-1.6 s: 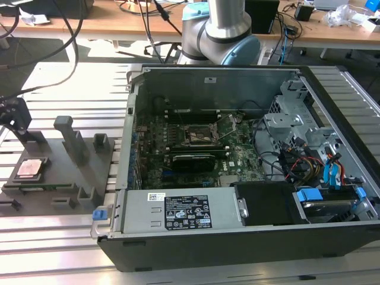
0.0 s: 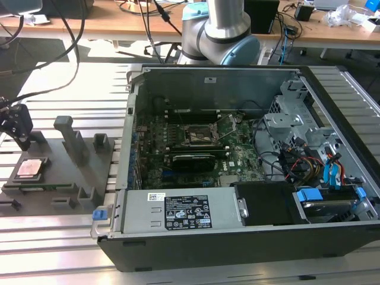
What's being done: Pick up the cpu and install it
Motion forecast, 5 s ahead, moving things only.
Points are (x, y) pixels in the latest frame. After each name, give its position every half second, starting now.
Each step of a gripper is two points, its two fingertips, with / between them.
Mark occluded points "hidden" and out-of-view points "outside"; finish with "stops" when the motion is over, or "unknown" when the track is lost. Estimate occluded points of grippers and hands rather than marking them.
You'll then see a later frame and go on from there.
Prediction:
gripper: (27, 149)/outside (27, 150)/outside (28, 151)/outside (29, 153)/(1, 155) (30, 155)/(2, 157) (31, 156)/(3, 158) (32, 157)/(4, 159) (33, 158)/(5, 160) (33, 159)/(6, 161) (34, 161)/(7, 162) (36, 163)/(9, 164)

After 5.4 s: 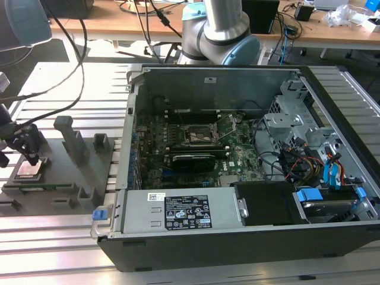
gripper: (36, 164)/(9, 166) (39, 165)/(13, 167) (43, 168)/(17, 170) (45, 170)/(19, 171) (46, 170)/(20, 171) (45, 170)/(20, 171) (45, 169)/(20, 171) (45, 169)/(20, 171) stops

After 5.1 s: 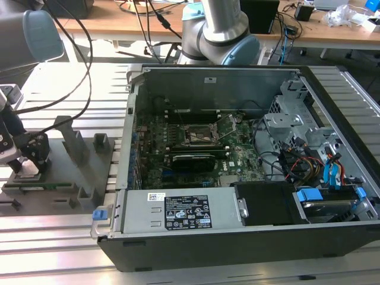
square silver CPU: (30, 167) (29, 167) (27, 165) (25, 163) (23, 160) (20, 157) (16, 154) (13, 150) (10, 146) (7, 142) (4, 137)
gripper: (43, 170)/(23, 171) (43, 169)/(22, 171) (41, 167)/(21, 169) (40, 165)/(19, 167) (37, 162)/(16, 163) (35, 159)/(13, 160) (32, 155)/(10, 157) (30, 152)/(7, 153) (27, 147)/(4, 149) (25, 144)/(1, 146) (22, 141)/outside

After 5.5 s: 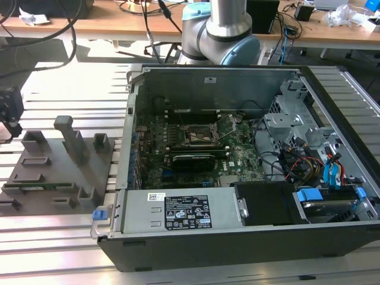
gripper: (19, 136)/outside (15, 131)/outside (12, 127)/outside (8, 121)/outside (3, 115)/outside outside outside outside outside (0, 94)/outside (12, 94)/outside

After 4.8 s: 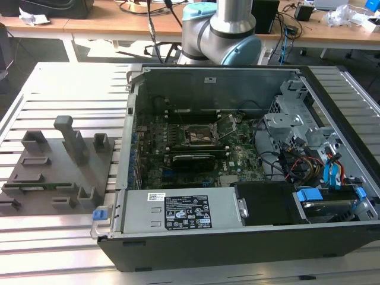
square silver CPU: hidden hidden hidden hidden (42, 91) (52, 91) (63, 90) (76, 90) (89, 89) (100, 89) (111, 88)
gripper: (7, 94)/outside (19, 94)/outside (37, 94)/(8, 95) (47, 94)/(18, 95) (62, 94)/(34, 95) (73, 94)/(45, 95) (83, 93)/(55, 95) (94, 93)/(66, 95) (107, 91)/(80, 93) (118, 91)/(91, 92) (128, 91)/(101, 92)

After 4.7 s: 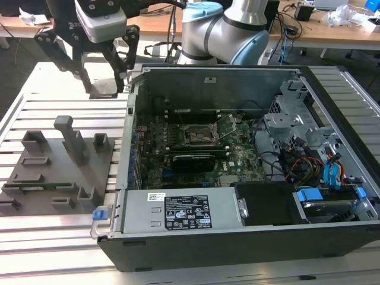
square silver CPU: (103, 88) (117, 88) (134, 88) (144, 88) (154, 88) (165, 87) (175, 87) (183, 88) (189, 88) (194, 89) (200, 91)
gripper: (121, 91)/(95, 92) (133, 91)/(107, 92) (147, 91)/(122, 92) (158, 90)/(134, 91) (169, 90)/(145, 91) (176, 90)/(153, 91) (185, 89)/(163, 90) (193, 89)/(171, 90) (200, 90)/(179, 91) (204, 91)/(183, 92) (208, 92)/(188, 93)

